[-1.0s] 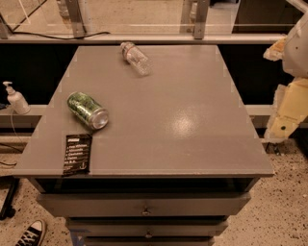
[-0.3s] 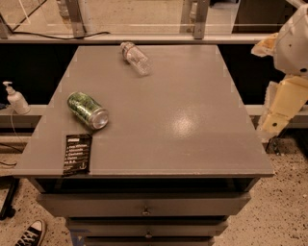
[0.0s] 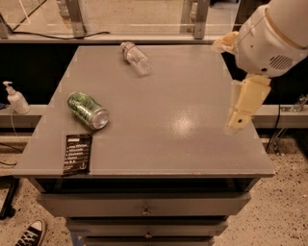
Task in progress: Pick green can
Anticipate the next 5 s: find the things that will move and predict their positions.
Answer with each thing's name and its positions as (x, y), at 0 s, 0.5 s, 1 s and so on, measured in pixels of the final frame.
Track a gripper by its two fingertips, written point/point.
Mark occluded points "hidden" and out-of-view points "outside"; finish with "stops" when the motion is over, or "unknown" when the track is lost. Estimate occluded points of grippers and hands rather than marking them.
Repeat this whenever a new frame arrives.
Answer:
robot gripper with yellow fingers: (212, 49)/(229, 132) (165, 45)/(186, 129) (140, 47)/(164, 130) (116, 53)/(151, 130) (80, 61)/(132, 125) (56, 64)/(120, 116) (31, 68)/(108, 107) (29, 73)/(109, 97) (26, 77)/(111, 87) (21, 81)/(107, 86) (18, 96)/(104, 81)

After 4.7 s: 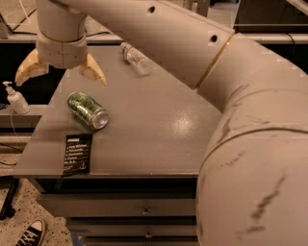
green can: (88, 111) (88, 111) (88, 111) (88, 111) (88, 111) (88, 111) (91, 110) (95, 109) (95, 108) (94, 102) (93, 90)
robot gripper with yellow fingers: (17, 85)/(105, 85) (18, 101)/(103, 79) (25, 107)/(103, 75) (34, 106)/(106, 73) (45, 104)/(115, 75) (53, 108)/(120, 82) (66, 111)/(116, 92) (78, 114)/(109, 100) (80, 112)/(106, 98) (78, 105)/(107, 93) (75, 90)/(108, 83)

